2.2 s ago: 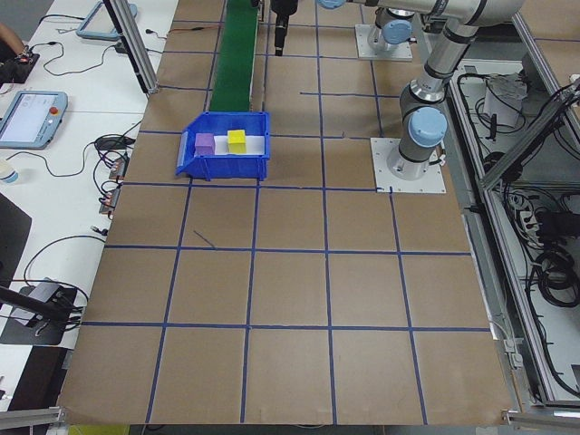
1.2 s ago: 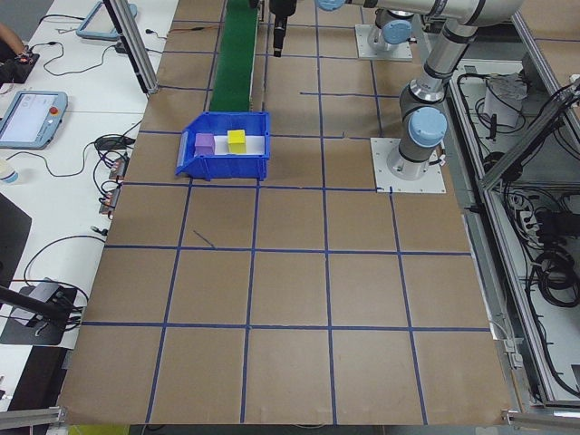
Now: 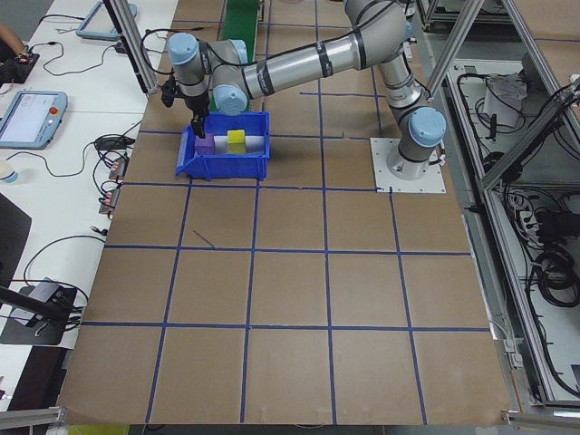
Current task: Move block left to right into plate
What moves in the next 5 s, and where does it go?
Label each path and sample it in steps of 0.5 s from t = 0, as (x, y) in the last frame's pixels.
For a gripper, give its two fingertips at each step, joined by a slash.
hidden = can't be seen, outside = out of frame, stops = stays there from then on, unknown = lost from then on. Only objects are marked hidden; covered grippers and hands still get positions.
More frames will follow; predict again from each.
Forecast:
purple block: (205, 144) (205, 144) (205, 144) (211, 129) (219, 110) (226, 91) (232, 89) (234, 86) (236, 81) hidden hidden
robot's left gripper: (202, 136)/(206, 116) (200, 151)/(204, 131) (203, 153)/(206, 143) (199, 146)/(202, 137) (210, 108)/(213, 99) (224, 90)/(226, 82) (230, 95)/(235, 79) (229, 87)/(234, 70) (220, 100)/(228, 83) (222, 119)/(238, 105) (224, 130)/(246, 121)

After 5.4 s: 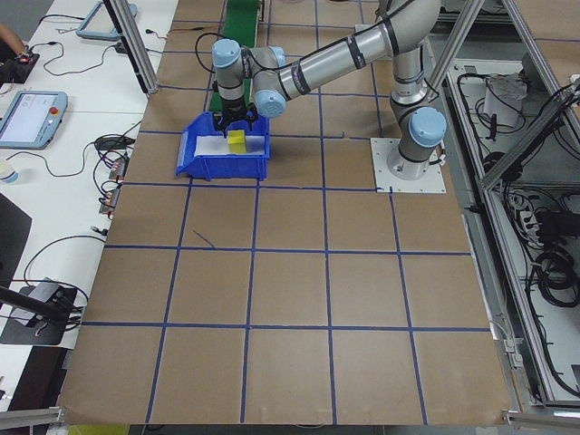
yellow block: (237, 141) (237, 141) (236, 141) (234, 138) (231, 133) (232, 115) (233, 97) (234, 88) (236, 84) (237, 79) (237, 73)
robot's left gripper: (225, 135)/(249, 129) (225, 140)/(248, 136) (225, 145)/(247, 140) (231, 146)/(244, 142) (222, 136)/(234, 131) (212, 111)/(220, 103) (225, 96)/(230, 88) (234, 97)/(242, 83) (230, 88)/(237, 73) (238, 58)/(245, 42) (265, 47)/(270, 30)

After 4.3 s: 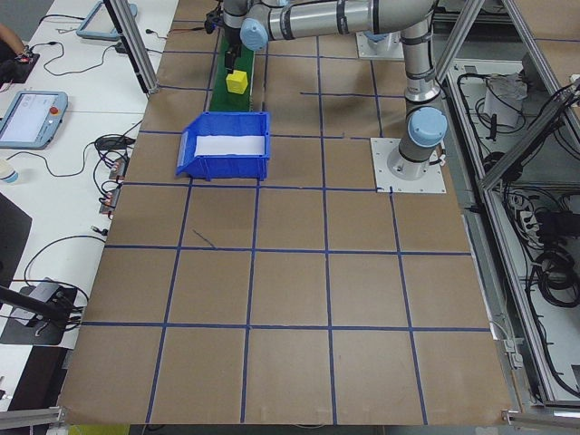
yellow block: (237, 82) (237, 76) (238, 70) (238, 65) (239, 59) (240, 54) (240, 49) (241, 44) (241, 40) (241, 35) (242, 30)
robot's left gripper: (231, 72)/(238, 57) (254, 44)/(259, 27) (274, 53)/(278, 35) (282, 57)/(285, 39) (281, 62)/(283, 43) (278, 69)/(281, 50) stops
robot's right gripper: outside outside outside outside (238, 2)/(244, 0) (240, 7)/(242, 6) outside outside outside outside outside

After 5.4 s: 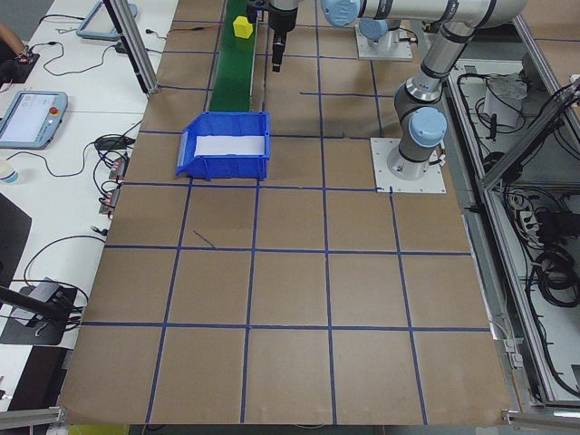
yellow block: (243, 27) (243, 23) (244, 19) (244, 15) (245, 11) hidden hidden hidden hidden hidden hidden
robot's right gripper: outside outside outside (235, 5)/(242, 1) (240, 17)/(243, 14) (248, 12)/(249, 9) outside outside outside outside outside

